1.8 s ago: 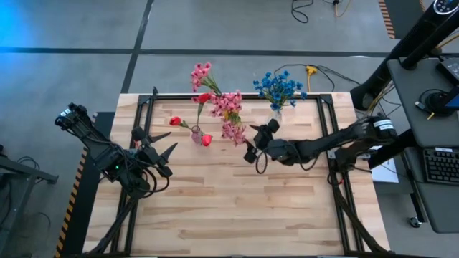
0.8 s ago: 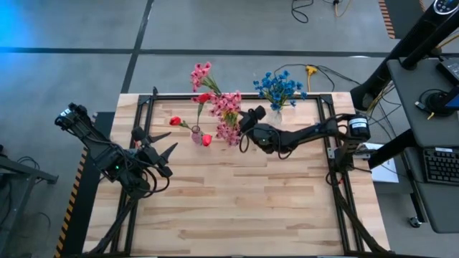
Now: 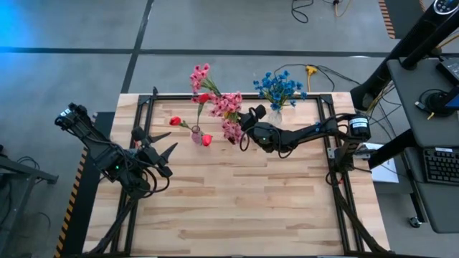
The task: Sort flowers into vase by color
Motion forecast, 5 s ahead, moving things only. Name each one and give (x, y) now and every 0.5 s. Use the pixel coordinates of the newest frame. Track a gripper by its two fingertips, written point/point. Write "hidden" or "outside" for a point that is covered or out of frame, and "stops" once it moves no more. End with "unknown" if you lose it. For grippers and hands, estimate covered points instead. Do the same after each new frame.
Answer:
robot's left gripper: (171, 134)/(177, 142) (171, 134)/(177, 142) (171, 134)/(177, 142) (171, 134)/(177, 142) (171, 134)/(177, 142) (171, 134)/(177, 142) (171, 134)/(177, 142) (191, 167)/(192, 178) (190, 177)/(189, 188) (177, 155)/(178, 163) (168, 148)/(169, 150)
robot's right gripper: (232, 113)/(233, 112) (232, 112)/(233, 112) (233, 112)/(234, 112) (234, 112)/(235, 112) (233, 113)/(236, 110) (233, 119)/(239, 112) (237, 128)/(244, 121) (251, 152)/(255, 143) (265, 157)/(266, 146) (283, 154)/(283, 142) (294, 152)/(295, 140)

